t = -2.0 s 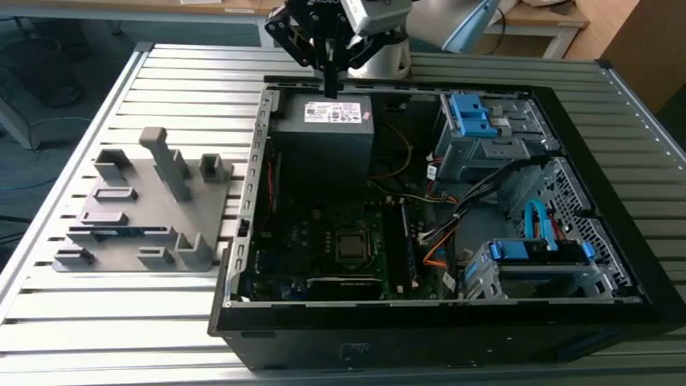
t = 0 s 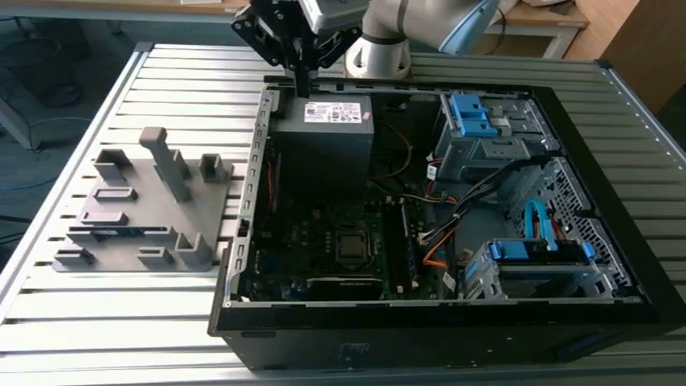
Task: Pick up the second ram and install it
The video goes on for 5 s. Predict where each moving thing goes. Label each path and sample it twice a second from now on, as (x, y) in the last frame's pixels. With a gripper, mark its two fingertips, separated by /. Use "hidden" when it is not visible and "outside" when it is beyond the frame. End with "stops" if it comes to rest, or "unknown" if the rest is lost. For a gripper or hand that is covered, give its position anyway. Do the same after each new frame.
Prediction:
gripper: (305, 94)/(305, 94) (299, 94)/(299, 94) (293, 94)/(293, 94) (287, 94)/(287, 94) (283, 94)/(283, 94) (276, 94)/(276, 94) (270, 93)/(270, 93) (265, 93)/(265, 93) (260, 93)/(259, 93) (254, 93)/(254, 93) (248, 93)/(248, 93)

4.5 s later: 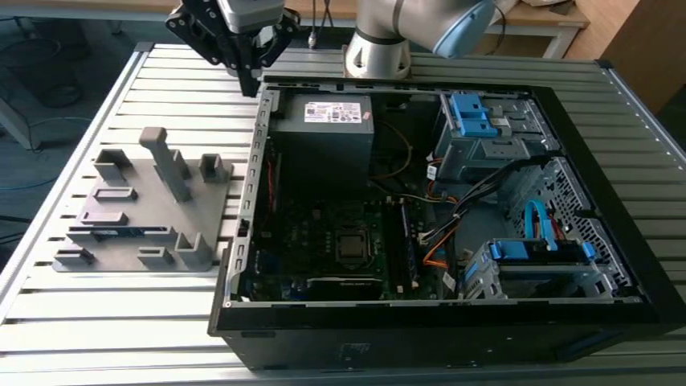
gripper: (254, 93)/(254, 93) (248, 93)/(248, 93) (243, 93)/(243, 93) (237, 93)/(237, 93) (232, 93)/(232, 93) (226, 93)/(226, 93) (221, 93)/(220, 93) (216, 93)/(216, 93) (211, 93)/(211, 93) (206, 92)/(206, 92) (200, 92)/(200, 92)

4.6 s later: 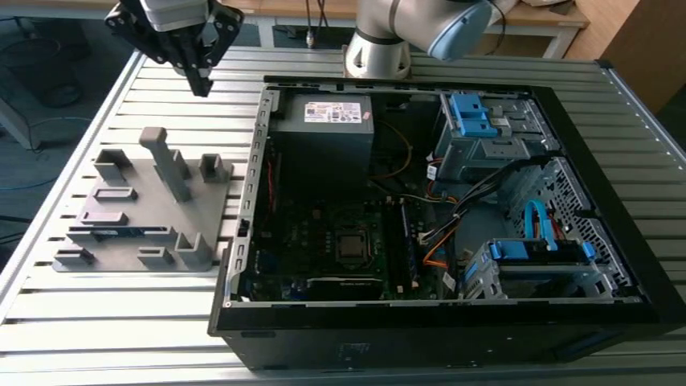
gripper: (205, 92)/(204, 92) (199, 92)/(199, 92) (193, 92)/(193, 92) (188, 92)/(188, 92) (183, 92)/(183, 92) (179, 92)/(179, 92) (174, 92)/(173, 92) (168, 92)/(168, 92) (163, 92)/(163, 92) (158, 92)/(158, 92) (153, 92)/(153, 92)

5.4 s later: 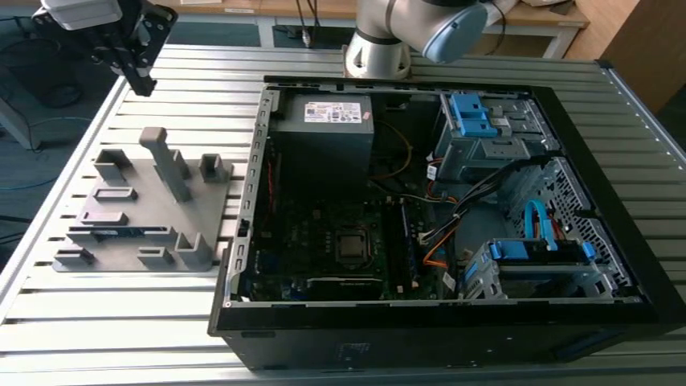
gripper: (149, 92)/(149, 92) (144, 92)/(144, 92) (139, 92)/(139, 92) (134, 92)/(133, 92) (128, 92)/(128, 92) (122, 92)/(122, 92) (118, 92)/(117, 92) (113, 92)/(113, 92) (109, 92)/(109, 92) (105, 92)/(105, 92) (101, 92)/(101, 92)

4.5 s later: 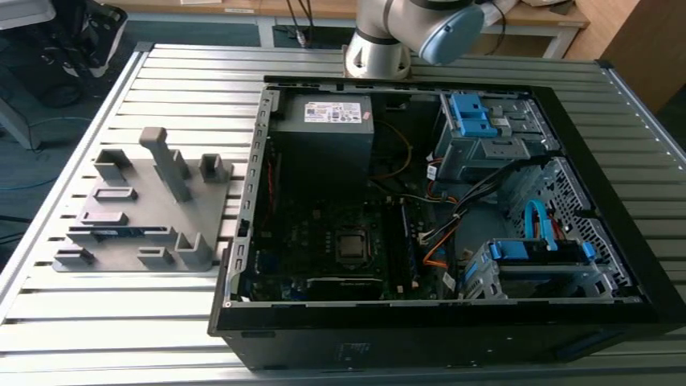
gripper: (105, 92)/(105, 92) (101, 92)/(101, 92) (96, 92)/(96, 92) (93, 92)/(93, 92) (89, 92)/(89, 92) (86, 92)/(86, 92) (84, 92)/(83, 92) (80, 93)/(80, 93) (76, 93)/(76, 93) (71, 93)/(71, 93) (67, 93)/(67, 93)

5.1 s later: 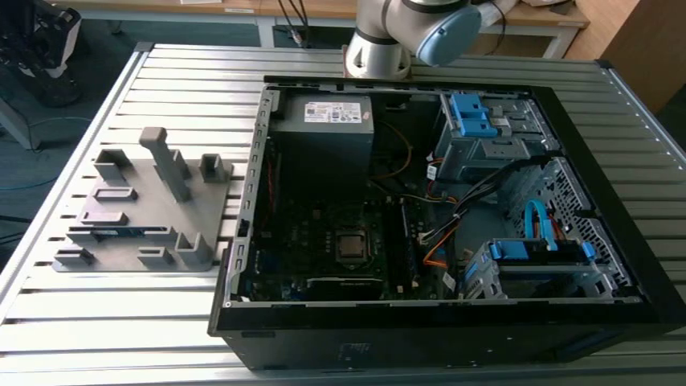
gripper: (66, 93)/(66, 93) (62, 93)/(62, 93) (57, 93)/(57, 93) (50, 95)/(50, 95) (48, 100)/(48, 100) (48, 100)/(48, 100) (48, 101)/(48, 101) (52, 103)/(52, 103) (57, 106)/(57, 106) (63, 110)/(63, 110) (67, 114)/(67, 114)

